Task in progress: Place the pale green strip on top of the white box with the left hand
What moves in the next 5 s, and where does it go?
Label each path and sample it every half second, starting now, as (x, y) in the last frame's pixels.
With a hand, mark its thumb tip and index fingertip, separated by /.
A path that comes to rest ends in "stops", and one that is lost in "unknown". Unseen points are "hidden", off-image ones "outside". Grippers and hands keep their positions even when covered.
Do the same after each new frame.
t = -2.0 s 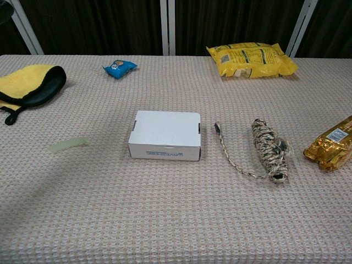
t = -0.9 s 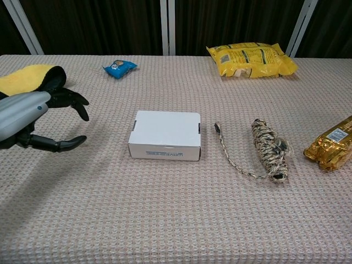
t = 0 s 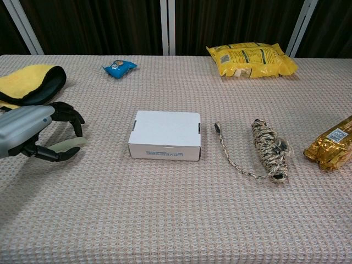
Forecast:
pale green strip: (67, 144) (67, 144) (67, 144) (68, 144) (63, 142) (80, 119) (140, 116) (166, 125) (171, 127) stops
left robot hand: (79, 148)/(80, 137) (74, 149)/(75, 138) (73, 148)/(73, 139) (72, 144)/(71, 140) (71, 141)/(70, 138) (85, 119)/(84, 115) (145, 118)/(144, 114) (171, 126)/(171, 122) (173, 126)/(173, 121) (173, 124)/(179, 114) (176, 116)/(183, 102)

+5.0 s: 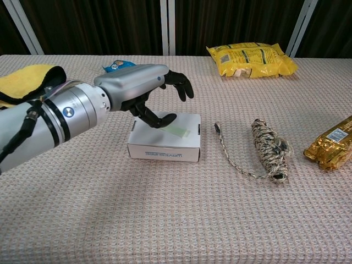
left robot hand: (176, 116)/(184, 101) (172, 143)/(175, 109) (167, 148)/(168, 117) (165, 150)/(164, 121) (163, 152)/(161, 124) (164, 145)/(162, 117) (163, 149)/(160, 122) (162, 152)/(160, 125) (180, 152)/(177, 123) (192, 157)/(187, 126) (194, 164)/(188, 133)

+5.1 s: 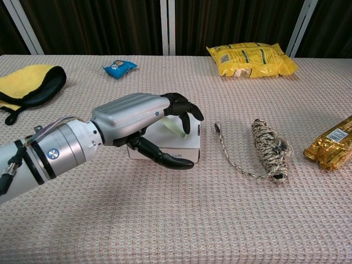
pale green strip: (173, 126) (174, 127) (172, 124) (173, 126) (176, 127) (178, 126) (180, 125) (181, 125) (177, 126) (170, 127) (170, 127)
left robot hand: (194, 164)/(188, 134) (194, 167)/(188, 136) (193, 158)/(187, 127) (192, 166)/(186, 135) (194, 167)/(189, 136) (195, 164)/(190, 134) (196, 161)/(189, 132) (195, 162)/(189, 133) (191, 162)/(186, 132) (186, 162)/(182, 132) (186, 160)/(183, 129)

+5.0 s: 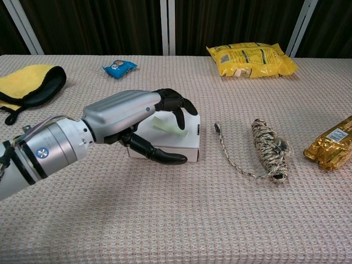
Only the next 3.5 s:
left robot hand: (186, 160)/(183, 129) (188, 167)/(184, 136) (192, 164)/(188, 132) (192, 169)/(188, 137) (194, 166)/(190, 133) (193, 168)/(190, 135) (186, 142)/(190, 97) (7, 77)/(8, 34)

